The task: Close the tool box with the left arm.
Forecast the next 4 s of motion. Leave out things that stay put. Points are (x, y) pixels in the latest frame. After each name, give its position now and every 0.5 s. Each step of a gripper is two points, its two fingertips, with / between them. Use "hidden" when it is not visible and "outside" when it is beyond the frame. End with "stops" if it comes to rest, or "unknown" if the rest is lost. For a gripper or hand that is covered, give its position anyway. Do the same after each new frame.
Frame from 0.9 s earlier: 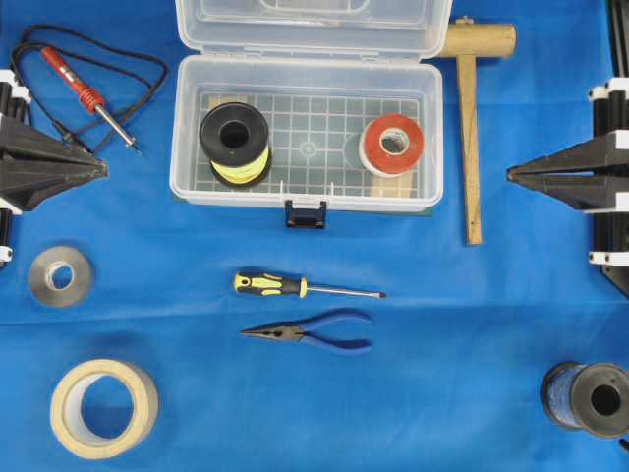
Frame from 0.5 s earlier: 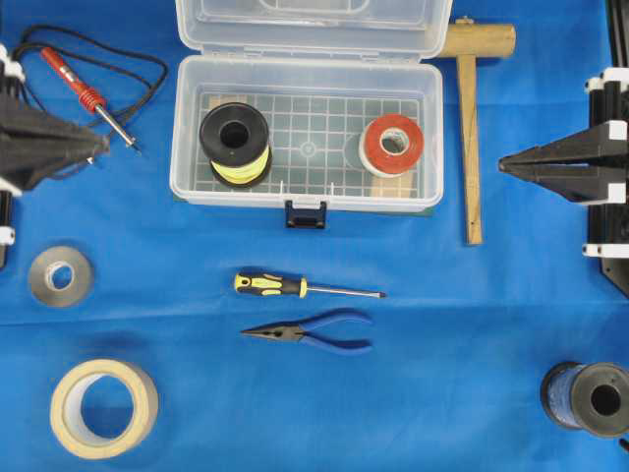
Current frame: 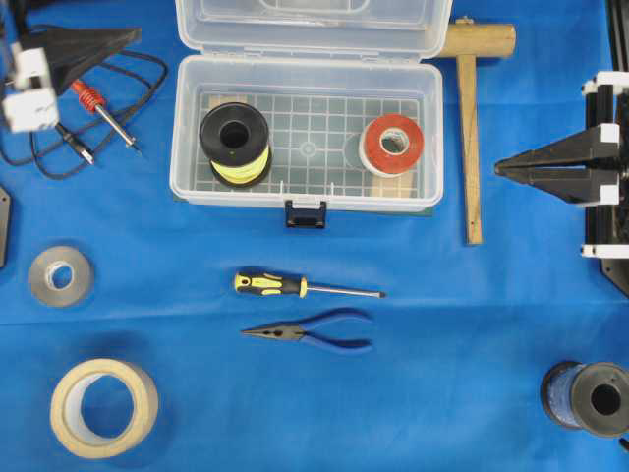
clear plastic toolbox lid: (313, 20) (313, 20) (313, 20) (312, 25) (311, 57) (310, 88) (309, 115) stops
robot's left gripper: outside/(142, 37) outside outside outside outside/(271, 26) (250, 96)/(243, 175) (234, 139)/(218, 224) (134, 115)/(124, 209) (80, 145)/(74, 230)
robot's right gripper: (515, 181)/(514, 168) (510, 185)/(510, 173) (504, 187)/(503, 176) (503, 185)/(502, 173) stops

